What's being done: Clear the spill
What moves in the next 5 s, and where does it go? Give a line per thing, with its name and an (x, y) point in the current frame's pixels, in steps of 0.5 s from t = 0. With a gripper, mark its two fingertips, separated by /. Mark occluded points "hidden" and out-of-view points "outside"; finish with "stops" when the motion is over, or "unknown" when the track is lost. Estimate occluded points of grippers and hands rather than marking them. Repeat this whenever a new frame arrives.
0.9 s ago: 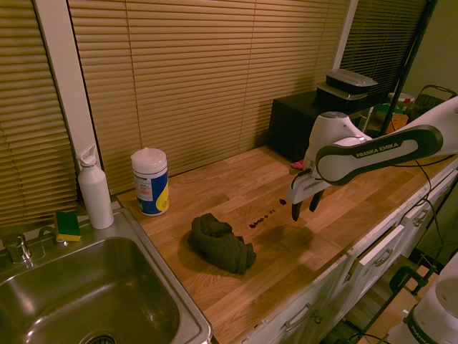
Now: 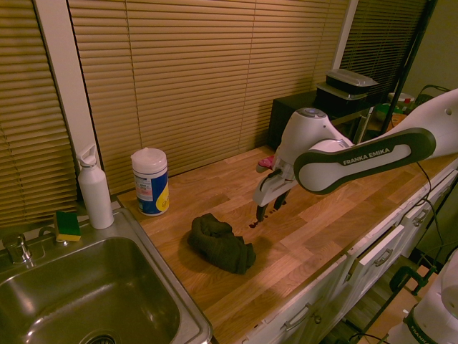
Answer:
dark green towel: (222, 244) (222, 244) (222, 244) (222, 244) (222, 244) (224, 244) (227, 241) (230, 237) (239, 226) (256, 214) (275, 203)
gripper: (279, 207)/(262, 217) (254, 209)/(238, 222) (229, 217)/(212, 232) (219, 233)/(203, 250) (219, 236)/(203, 252) (219, 237)/(207, 248) (218, 237)/(213, 242) (225, 228)/(220, 232) (237, 215)/(232, 218) (254, 204)/(249, 206) (276, 195)/(271, 197)

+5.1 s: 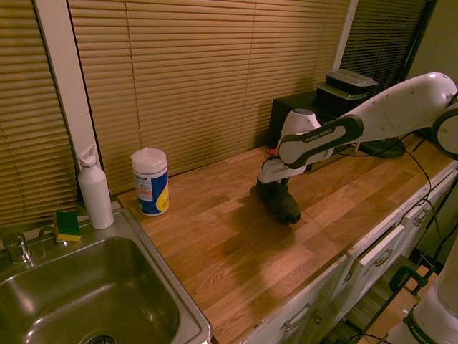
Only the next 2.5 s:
dark green towel: (278, 201) (277, 204) (262, 215) (245, 230) (229, 240) (215, 247)
gripper: (279, 194)/(274, 195) (275, 195)/(270, 198) (258, 208)/(253, 211) (239, 222)/(234, 226) (220, 232)/(215, 237) (206, 238)/(200, 243)

